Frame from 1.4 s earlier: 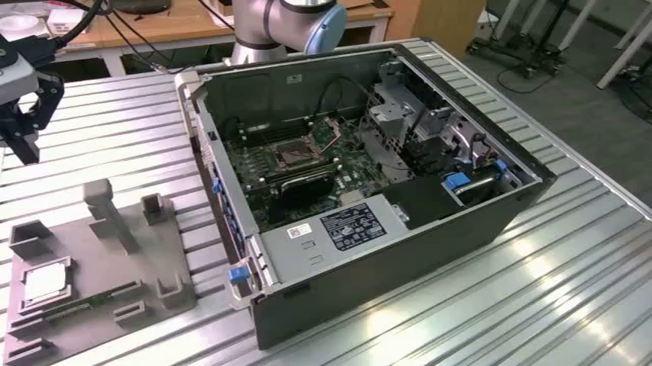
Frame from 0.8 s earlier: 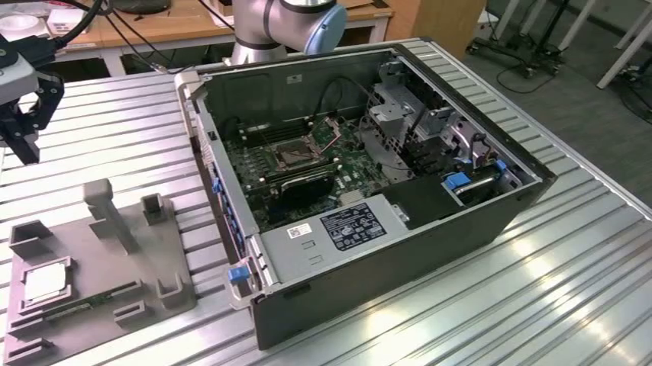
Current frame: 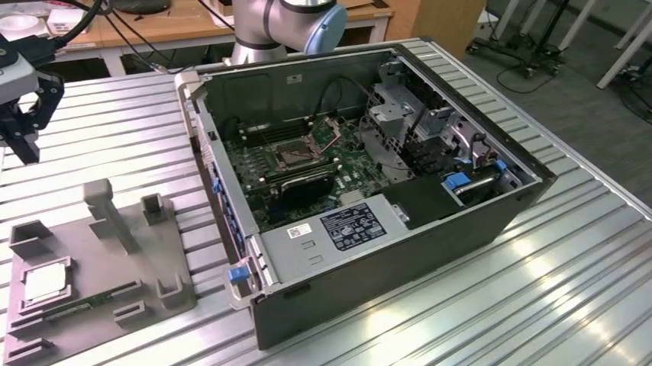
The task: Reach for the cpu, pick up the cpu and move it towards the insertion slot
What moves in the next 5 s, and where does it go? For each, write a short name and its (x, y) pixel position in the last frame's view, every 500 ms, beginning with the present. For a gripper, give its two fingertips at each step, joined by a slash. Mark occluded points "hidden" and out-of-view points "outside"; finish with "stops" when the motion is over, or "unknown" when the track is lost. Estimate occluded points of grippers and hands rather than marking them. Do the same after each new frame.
gripper: (36, 157)/(36, 158) (35, 158)/(35, 158) (24, 161)/(23, 161) (12, 168)/(12, 168) (8, 181)/(7, 181) (0, 190)/outside outside outside outside outside (3, 199)/outside

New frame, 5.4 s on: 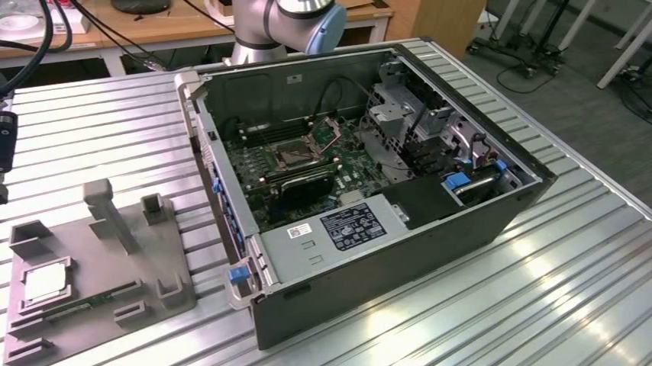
gripper: (3, 199)/outside (7, 198)/outside (11, 197)/outside (15, 200)/outside (20, 205)/outside (22, 211)/outside (24, 218)/outside (32, 222)/outside (34, 229)/outside (37, 235)/outside (40, 240)/outside

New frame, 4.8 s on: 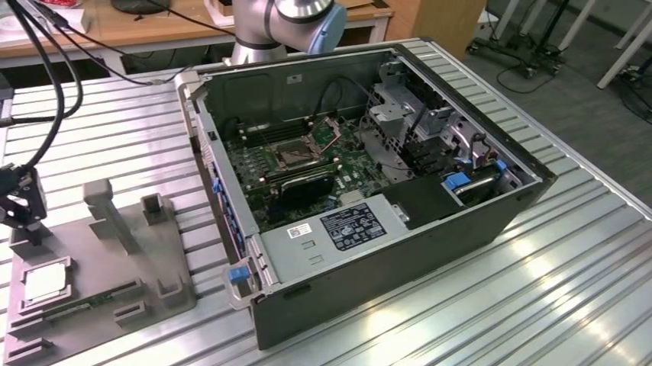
gripper: (39, 239)/outside (42, 242)/outside (44, 244)/outside (48, 248)/outside (51, 251)/(2, 268) (55, 255)/(6, 271) (60, 258)/(9, 275) (65, 260)/(10, 278) (70, 262)/(11, 282) (73, 265)/(15, 285) (75, 269)/(18, 289)

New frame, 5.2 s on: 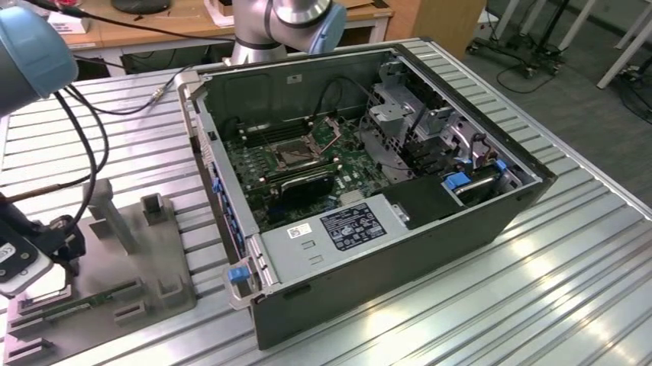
gripper: (76, 270)/(19, 290) (77, 273)/(22, 293) (78, 274)/(23, 294) (75, 276)/(27, 293) stops

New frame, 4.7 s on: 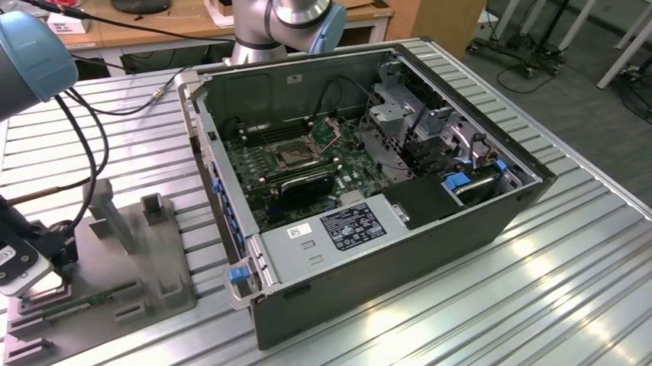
silver square CPU: (41, 278) (39, 276) (38, 275) (37, 273) (33, 270) (29, 266) (24, 262) (20, 258) stops
gripper: (69, 276)/(30, 289) (69, 276)/(30, 289) (67, 274)/(28, 288) (65, 272)/(25, 286) (61, 269)/(21, 282) (58, 266)/(17, 280) (54, 262)/(12, 276) (50, 258)/(7, 272) stops

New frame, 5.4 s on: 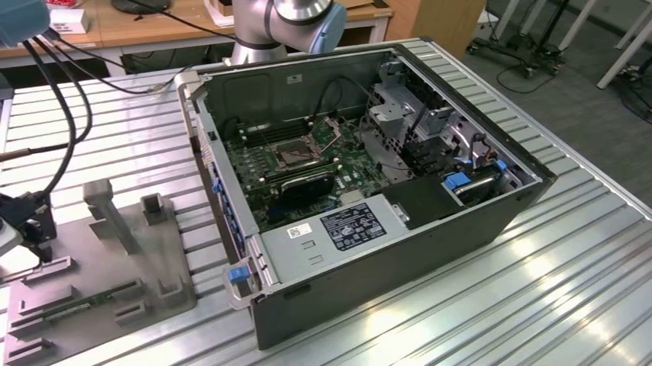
silver square CPU: (16, 255) (13, 251) (9, 246) (5, 241) (2, 237) (1, 235) (0, 234) (0, 233) hidden hidden hidden
gripper: (48, 256)/(4, 270) (43, 251)/outside (37, 245)/outside (31, 239)/outside (28, 237)/outside (27, 236)/outside (28, 236)/outside (26, 234)/outside (20, 229)/outside (14, 223)/outside (12, 221)/outside

